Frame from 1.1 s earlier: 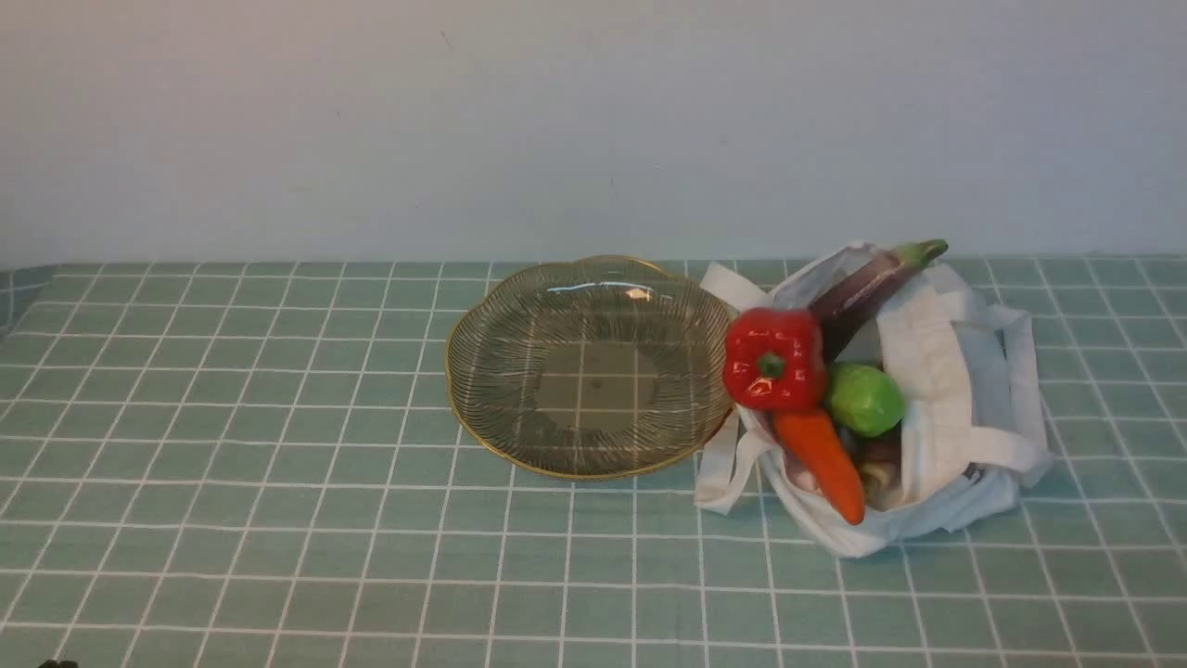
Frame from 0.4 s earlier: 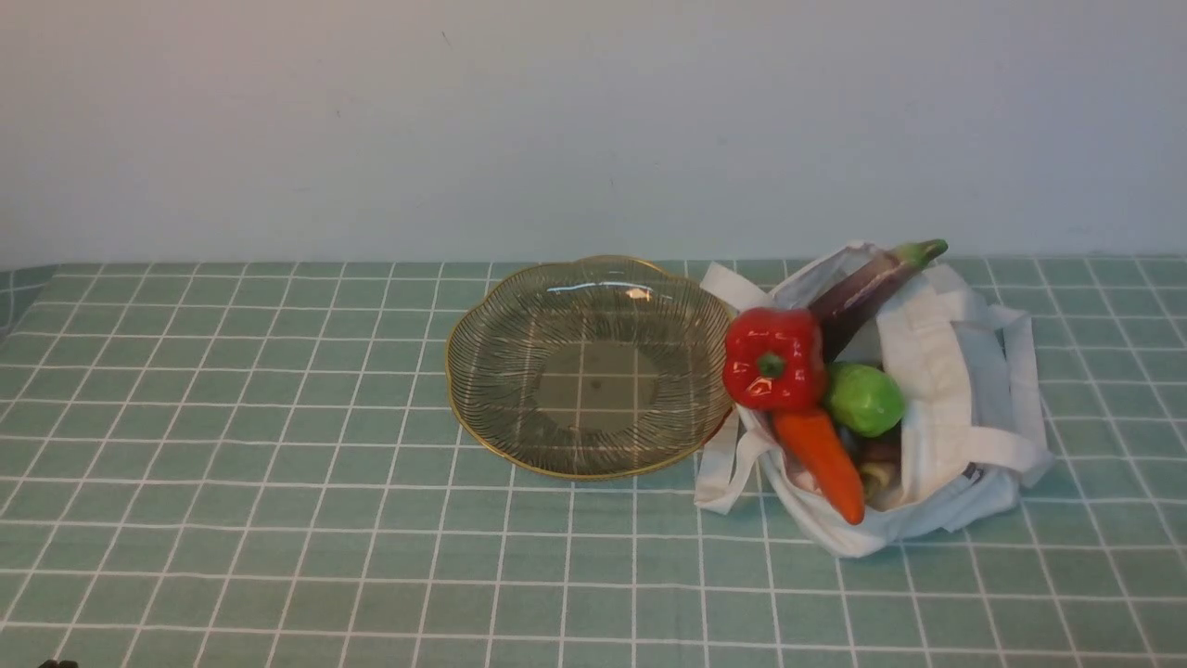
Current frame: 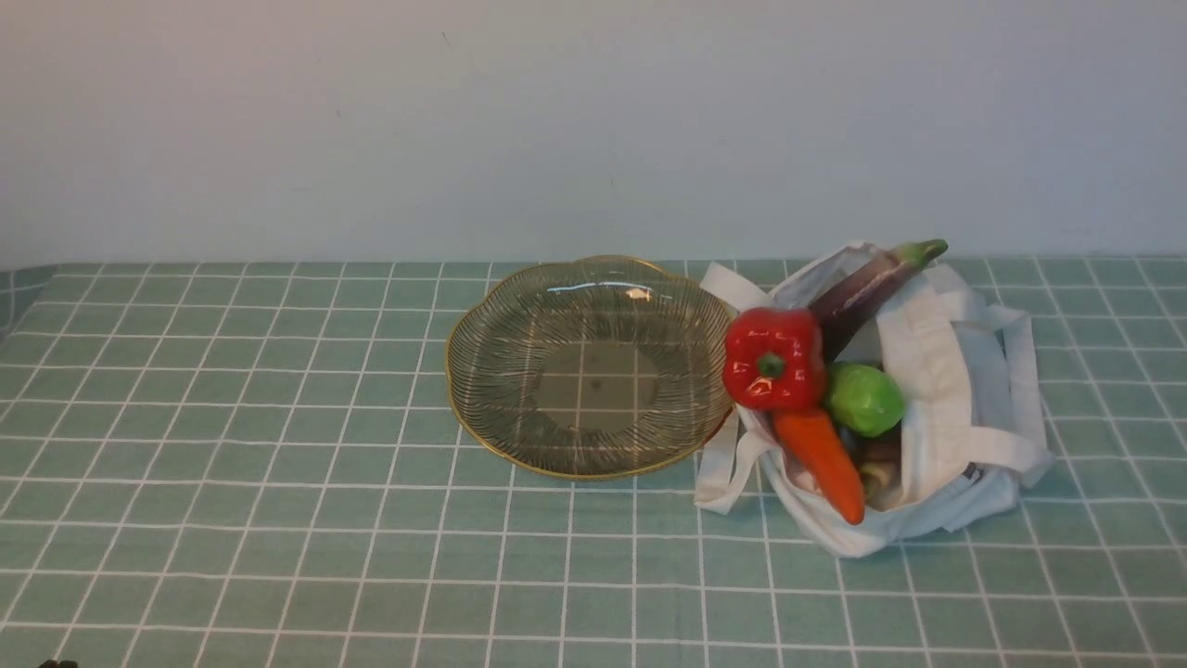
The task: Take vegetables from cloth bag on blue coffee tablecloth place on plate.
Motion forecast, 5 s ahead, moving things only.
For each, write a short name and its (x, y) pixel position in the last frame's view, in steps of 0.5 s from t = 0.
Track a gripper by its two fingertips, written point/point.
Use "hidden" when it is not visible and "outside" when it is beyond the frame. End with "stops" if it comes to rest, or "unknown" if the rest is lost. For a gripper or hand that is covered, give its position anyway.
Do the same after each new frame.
red bell pepper: (773, 360) (773, 360) (773, 360) (773, 360) (773, 360) (773, 360) (772, 361) (771, 341) (773, 279) (748, 263) (665, 338)
robot's right gripper: outside outside outside outside (1169, 375)/(1170, 375) (828, 384)/(836, 382) (752, 302)/(840, 298) (733, 338)/(827, 335) (750, 337)/(834, 335) (668, 205)/(756, 208) (599, 295)/(684, 295)

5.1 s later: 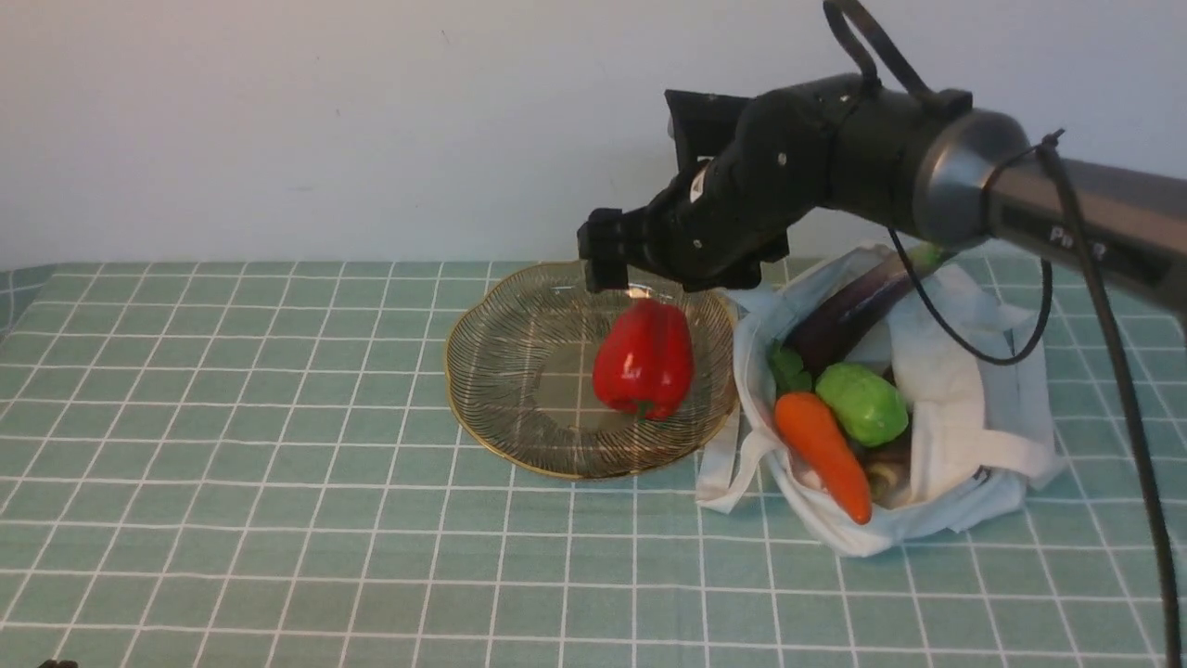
robot's right gripper: (595, 277)/(682, 277) outside (1109, 71)/(1109, 71) outside outside outside outside outside outside outside outside

